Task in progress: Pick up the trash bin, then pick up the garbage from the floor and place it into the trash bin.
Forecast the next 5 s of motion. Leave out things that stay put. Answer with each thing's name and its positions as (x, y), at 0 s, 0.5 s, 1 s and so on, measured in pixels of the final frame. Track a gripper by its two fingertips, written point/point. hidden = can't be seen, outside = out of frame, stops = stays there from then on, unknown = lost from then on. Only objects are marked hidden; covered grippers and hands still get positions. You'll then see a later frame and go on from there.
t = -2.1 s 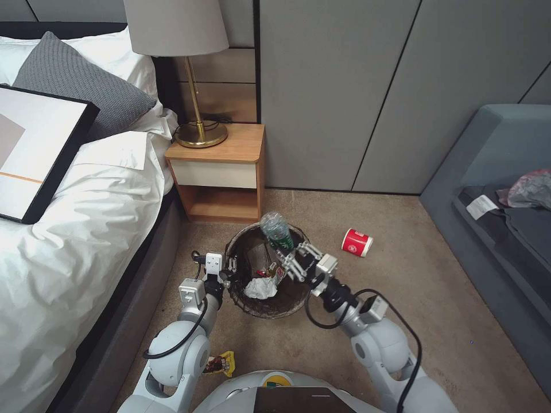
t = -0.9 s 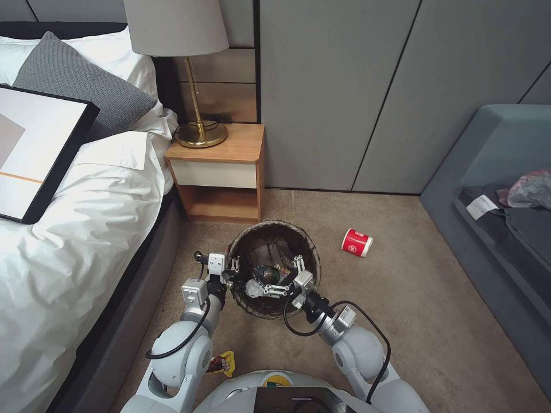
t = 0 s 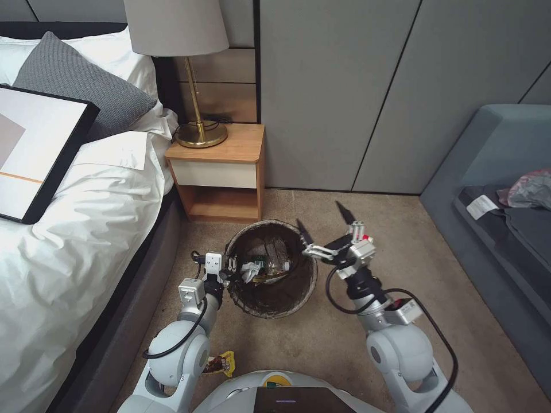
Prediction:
red paper cup: (356, 243) (356, 243) (356, 243) (356, 243) (361, 257) (363, 263) stops
robot's right gripper: (327, 206)/(292, 225) (397, 224)/(353, 228) (414, 252)/(375, 249) (412, 253)/(372, 250) (413, 252)/(373, 249) (413, 249)/(372, 247) (413, 246)/(371, 244) (410, 244)/(368, 243) (395, 228)/(356, 229) stops

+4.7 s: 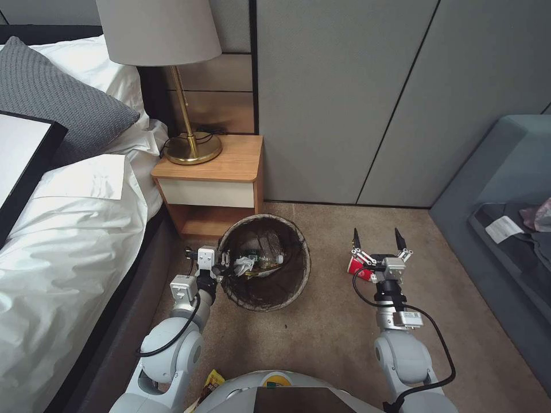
red paper cup: (364, 266) (364, 266) (364, 266) (364, 266) (365, 266) (367, 265) (372, 265) (376, 267) (377, 262) (377, 237) (370, 208)
robot's right gripper: (396, 228)/(356, 228) (394, 231)/(357, 229) (379, 244)/(350, 240) (376, 245)/(349, 242) (378, 255)/(352, 252) (377, 259)/(354, 256) (369, 259)/(361, 258) (367, 259)/(367, 259) (368, 257)/(368, 257) (371, 240)/(371, 240) (368, 205)/(368, 205)

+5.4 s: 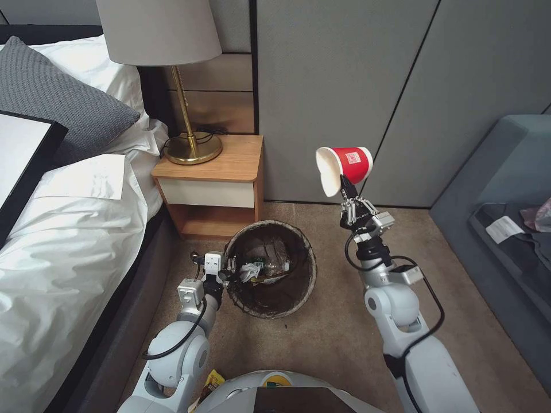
clear plastic bottle with green label: (267, 266) (269, 268) (268, 266) hidden hidden (266, 259) (266, 259) (262, 257) stops
red paper cup: (343, 169) (278, 196) (261, 230) (259, 252) (266, 263) (278, 259) (278, 259) (275, 257) stops
robot's right gripper: (346, 177)/(346, 177) (291, 207)/(291, 207) (267, 245)/(267, 246) (260, 268)/(260, 268) (264, 267)/(259, 273) (274, 257)/(255, 281) (304, 214)/(272, 241) (373, 203)/(332, 207) (395, 243)/(357, 242) stops

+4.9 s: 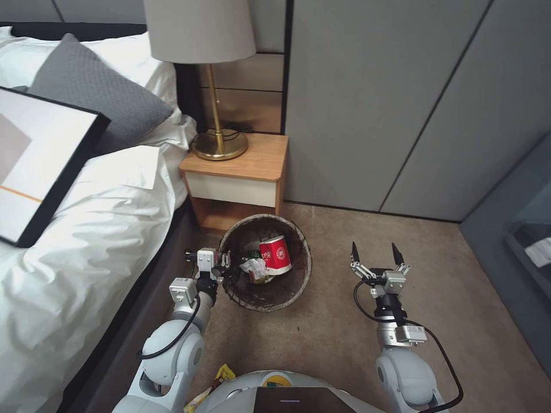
crushed red paper cup: hidden hidden (321, 290) (326, 291) (332, 293) (334, 293) stops
robot's right gripper: (392, 244)/(354, 243) (391, 242)/(353, 241) (390, 241)/(353, 240) (390, 239)/(353, 238) (384, 247)/(349, 248) (362, 265)/(334, 268) (348, 274)/(323, 279) (347, 274)/(324, 279) (350, 276)/(326, 281) (349, 288)/(335, 290) (344, 290)/(342, 290)

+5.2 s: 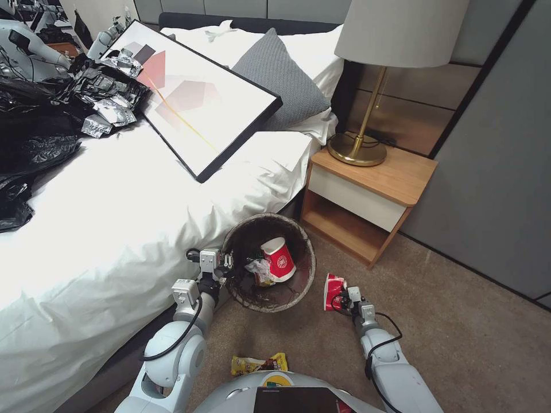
crushed red paper cup: (337, 293) (338, 266) (335, 225) (317, 219) (291, 242) (270, 262) (268, 271) stops
robot's right gripper: (343, 289)/(342, 289) (342, 267)/(341, 268) (353, 215)/(352, 215) (323, 215)/(322, 216) (293, 240)/(292, 241) (279, 245)/(278, 246) (283, 243)/(269, 256) (295, 239)/(267, 262) (321, 213)/(286, 235) (371, 233)/(332, 240) (373, 245)/(340, 246)

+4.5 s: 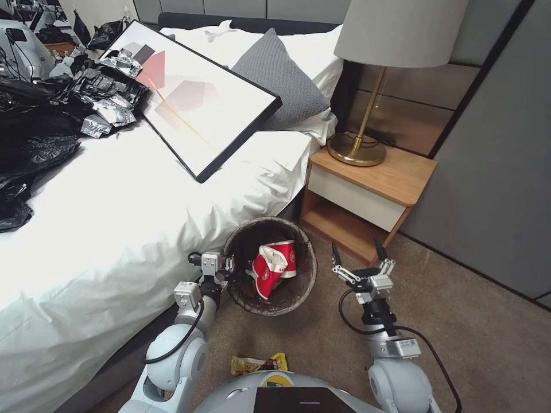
robot's right gripper: (371, 233)/(332, 240) (373, 245)/(340, 246) (373, 246)/(339, 247) (376, 243)/(341, 245) (378, 239)/(342, 240) (378, 236)/(342, 237) (379, 232)/(342, 234) (378, 230)/(341, 232) (377, 233)/(340, 235) (373, 250)/(339, 254) (352, 271)/(326, 282)

